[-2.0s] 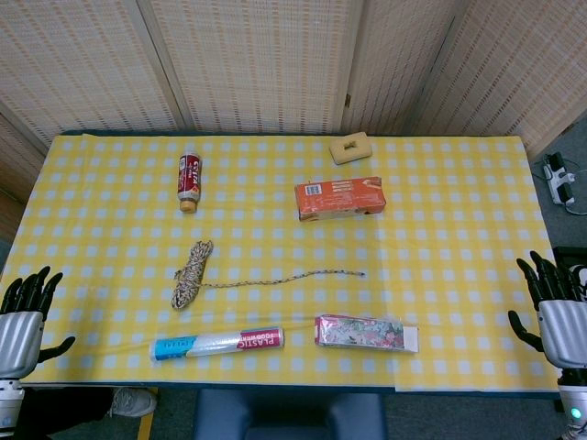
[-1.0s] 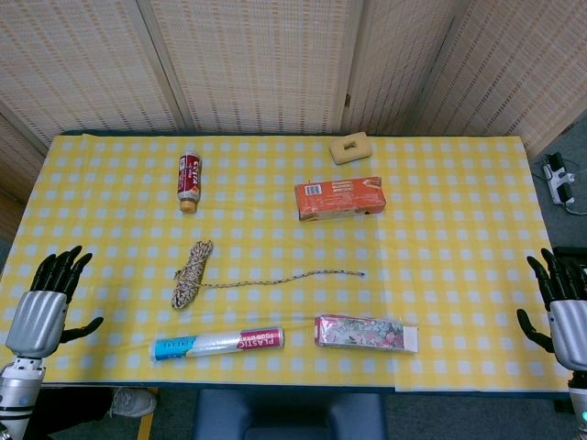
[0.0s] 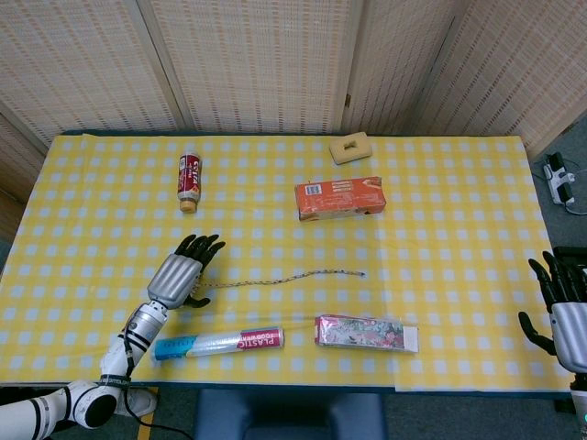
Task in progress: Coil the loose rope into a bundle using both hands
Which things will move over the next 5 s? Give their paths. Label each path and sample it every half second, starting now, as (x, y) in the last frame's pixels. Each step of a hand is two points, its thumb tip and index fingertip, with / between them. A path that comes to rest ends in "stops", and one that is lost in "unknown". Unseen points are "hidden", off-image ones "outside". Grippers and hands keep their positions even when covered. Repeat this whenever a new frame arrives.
speckled beige rope bundle: (198, 277) (198, 277) (193, 269) (195, 270) (195, 270) (200, 269) (210, 270) stops
left hand: (209, 300)/(225, 243) (205, 298)/(219, 244) (176, 291)/(181, 238) (181, 292)/(182, 263) (181, 284)/(182, 264) (187, 283)/(187, 264) (195, 286)/(197, 266) (199, 288)/(201, 267) stops
right hand: (521, 313)/(529, 259) (519, 313)/(527, 260) (520, 313)/(528, 260) (520, 313)/(528, 260) (519, 313)/(528, 260) (493, 305)/(497, 260) (434, 285)/(428, 258) (368, 274)/(359, 255) (336, 274)/(330, 261) (327, 276)/(324, 268) (325, 275)/(323, 269)

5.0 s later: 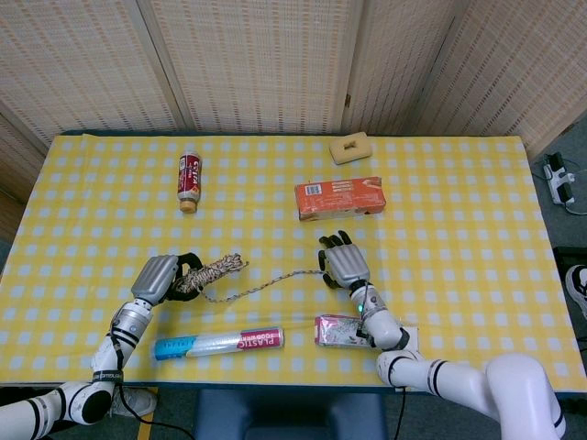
speckled beige rope bundle: (212, 273) (211, 273) (210, 269) (228, 269) (261, 287) (268, 274) (251, 249) (229, 222) (229, 217) (250, 244) (267, 271)
left hand: (200, 290)/(201, 269) (199, 290)/(200, 269) (197, 286)/(198, 265) (216, 286)/(217, 262) (246, 302)/(254, 278) (254, 288)/(259, 266) (244, 265)/(242, 244) (222, 241)/(216, 220) (220, 239)/(213, 215) (237, 264)/(236, 238) (254, 288)/(258, 263)
right hand: (325, 275)/(323, 269) (323, 273)/(322, 269) (323, 271)/(322, 268) (317, 259)/(316, 255) (288, 236)/(287, 231) (265, 244)/(265, 239) (275, 263)/(275, 259) (302, 270)/(302, 265) (315, 263)/(315, 258) (308, 253)/(307, 247) (292, 244)/(291, 238)

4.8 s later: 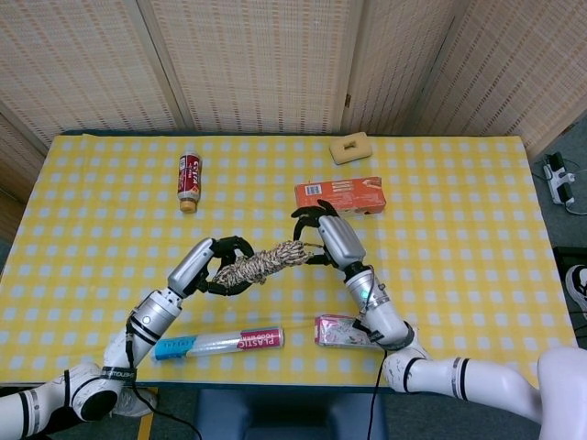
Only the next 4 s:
speckled beige rope bundle: (263, 264) (273, 281) (265, 269) (254, 255) (242, 239) (234, 227) (224, 225) (217, 229) (215, 232)
left hand: (250, 282)/(252, 257) (260, 296)/(267, 272) (253, 285)/(255, 263) (245, 272)/(244, 250) (235, 257)/(231, 234) (225, 245)/(220, 223) (217, 243)/(211, 219) (210, 247)/(205, 223) (207, 250)/(203, 225)
right hand: (297, 247)/(296, 240) (283, 238)/(284, 234) (273, 246)/(273, 241) (269, 253)/(269, 249) (278, 258)/(278, 253) (292, 256)/(289, 235) (336, 257)/(328, 212) (420, 278)/(417, 231) (471, 302)/(474, 255)

